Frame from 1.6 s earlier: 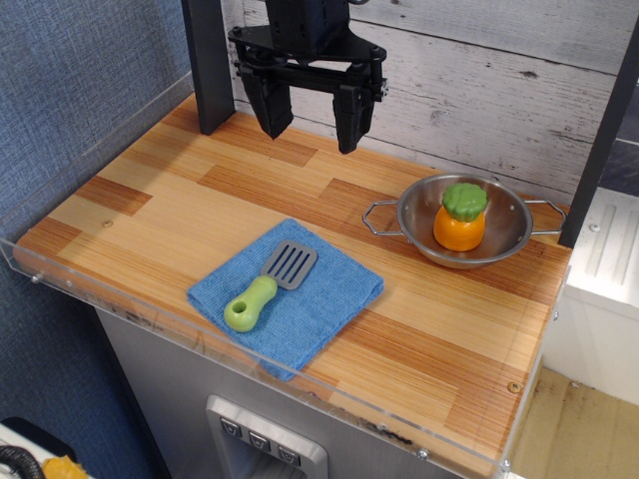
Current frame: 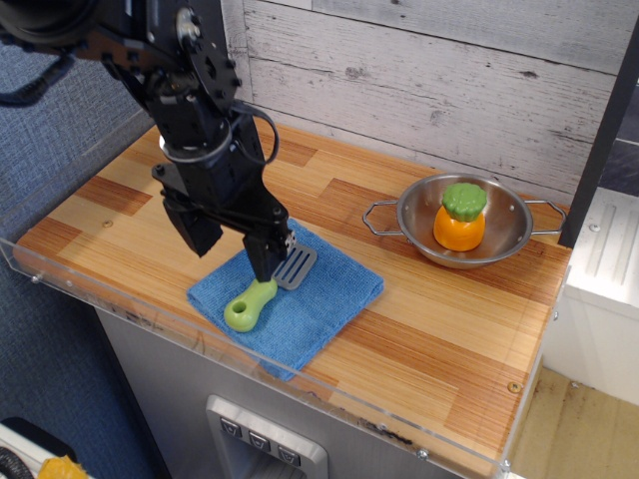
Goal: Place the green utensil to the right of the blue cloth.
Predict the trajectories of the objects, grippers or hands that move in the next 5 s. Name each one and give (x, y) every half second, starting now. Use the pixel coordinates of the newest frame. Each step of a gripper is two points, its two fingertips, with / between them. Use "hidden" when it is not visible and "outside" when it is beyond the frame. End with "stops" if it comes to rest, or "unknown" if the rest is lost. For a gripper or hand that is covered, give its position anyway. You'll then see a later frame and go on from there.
green-handled spatula: (273, 283) (273, 283) (273, 283) (274, 284) (279, 280) (299, 268) (360, 295) (405, 354) (434, 336) (443, 329) (439, 351)
black robot gripper: (201, 256)/(264, 281) (214, 270)/(273, 298) (225, 285)/(279, 313) (235, 300)/(277, 324) (244, 297)/(273, 314) (263, 287)/(294, 303) (324, 316)/(360, 331) (369, 376)/(409, 390) (400, 358)/(440, 376) (409, 351)/(448, 369) (403, 369)/(441, 385)

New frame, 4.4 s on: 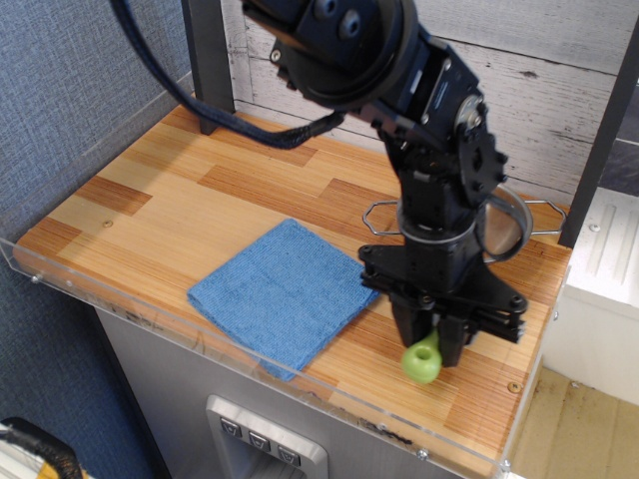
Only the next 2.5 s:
green-handled spatula: (444, 324) (440, 347) stops
black robot gripper: (410, 347)/(449, 366) (405, 366)/(443, 382) (380, 357)/(455, 387) (297, 237)/(380, 263) (279, 184)/(355, 209) (273, 171)/(344, 197)

